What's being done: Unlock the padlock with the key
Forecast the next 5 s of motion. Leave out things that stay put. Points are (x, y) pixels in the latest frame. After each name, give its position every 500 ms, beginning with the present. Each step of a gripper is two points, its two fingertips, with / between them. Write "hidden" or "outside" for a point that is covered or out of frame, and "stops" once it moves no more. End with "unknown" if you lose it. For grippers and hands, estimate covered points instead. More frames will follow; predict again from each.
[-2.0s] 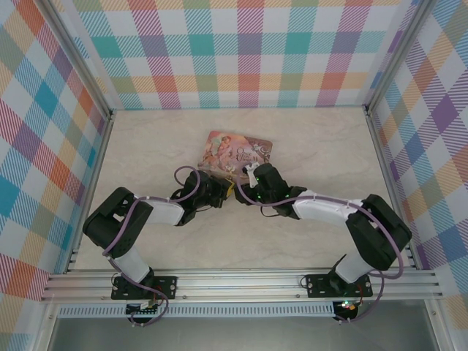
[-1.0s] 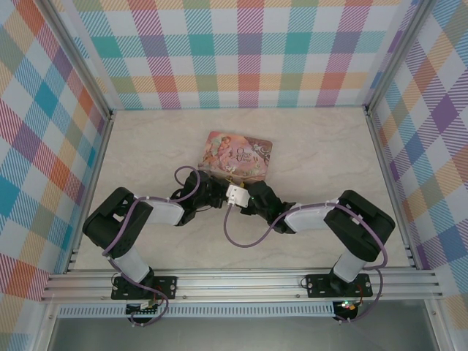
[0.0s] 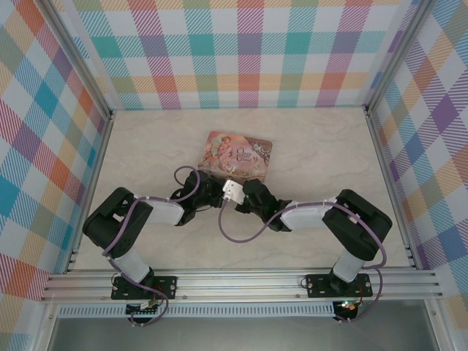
pink tin box: (235, 157) (235, 157) (235, 156) (235, 156) (237, 156) (245, 156) (252, 154) (257, 153) stops
small blue padlock: hidden hidden hidden (233, 183) (235, 183) (246, 182) (255, 180) (263, 178) (260, 177) stops
robot's left gripper: (232, 186)/(232, 185) (231, 185)/(231, 184) (231, 185)/(231, 183) (226, 191)/(228, 181) (215, 191)/(218, 178) (190, 175)/(196, 160) (184, 161)/(193, 145) (186, 162)/(195, 146) (186, 162)/(195, 146) (198, 164)/(208, 148) (212, 139)/(233, 131)
robot's right gripper: (236, 188)/(236, 188) (235, 188)/(235, 188) (234, 189)/(234, 189) (235, 190)/(235, 190) (237, 192)/(237, 192) (246, 191)/(247, 191) (257, 186)/(257, 187) (262, 188)/(262, 189) (269, 184)/(274, 190) (267, 179)/(275, 182) (274, 171)/(289, 175)

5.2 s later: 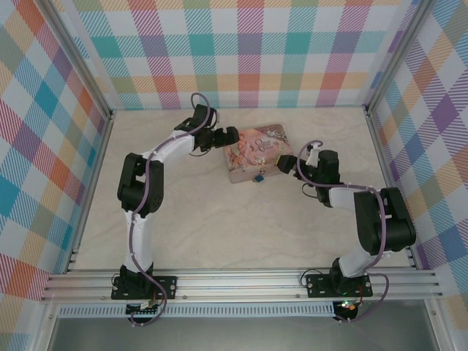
pink tin box: (257, 153) (255, 156) (249, 164) stops
small blue padlock: (260, 177) (258, 180) (257, 187) (257, 189) (256, 189) (256, 189) (256, 189) (255, 191) (257, 190) (259, 187) (260, 186)
small silver key: (254, 181) (254, 185) (253, 191) (252, 194) (252, 194) (252, 194) (251, 195) (250, 196) (251, 195) (254, 193) (255, 193)
robot's left gripper: (215, 144)/(235, 138) (213, 151)/(234, 147) (204, 169)/(225, 163) stops
robot's right gripper: (279, 159)/(294, 165) (273, 151)/(287, 157) (271, 155)/(286, 159) (267, 186)/(278, 185) (257, 194)/(265, 190) (254, 189)/(263, 185) (251, 194)/(257, 190) (255, 195)/(257, 194) (258, 193)/(259, 193) (260, 190)/(261, 190) (262, 188)/(262, 188)

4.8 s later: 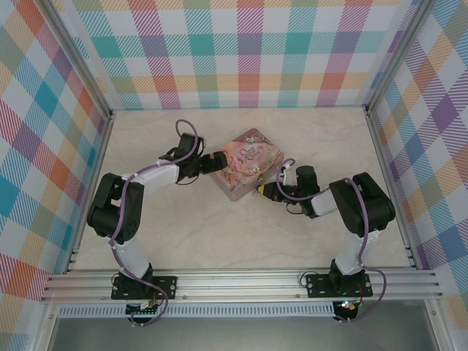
pink tin box: (246, 164) (246, 164) (246, 164) (246, 164) (245, 163) (245, 162) (242, 162) (238, 162) (233, 164) stops
small blue padlock: (260, 186) (260, 186) (260, 186) (260, 186) (259, 186) (262, 181) (266, 184) (267, 198) (261, 223) stops
small silver key: (254, 192) (255, 193) (255, 193) (254, 193) (253, 191) (257, 186) (261, 190) (262, 205) (257, 230) stops
robot's left gripper: (202, 169)/(223, 162) (201, 169)/(223, 163) (218, 162)/(240, 159) (238, 176)/(257, 172) (236, 176)/(256, 173) (235, 176)/(255, 174) (231, 175)/(251, 173) (220, 170)/(240, 166) (204, 166)/(224, 160) (168, 162)/(190, 151) (143, 181)/(168, 174)
robot's right gripper: (261, 188)/(261, 188) (262, 189)/(262, 189) (261, 189)/(262, 189) (260, 190)/(260, 190) (260, 188)/(260, 188) (261, 186)/(262, 186) (270, 176)/(270, 176) (266, 205)/(267, 206) (262, 224)/(267, 226) (282, 195)/(301, 198) (313, 176)/(337, 179)

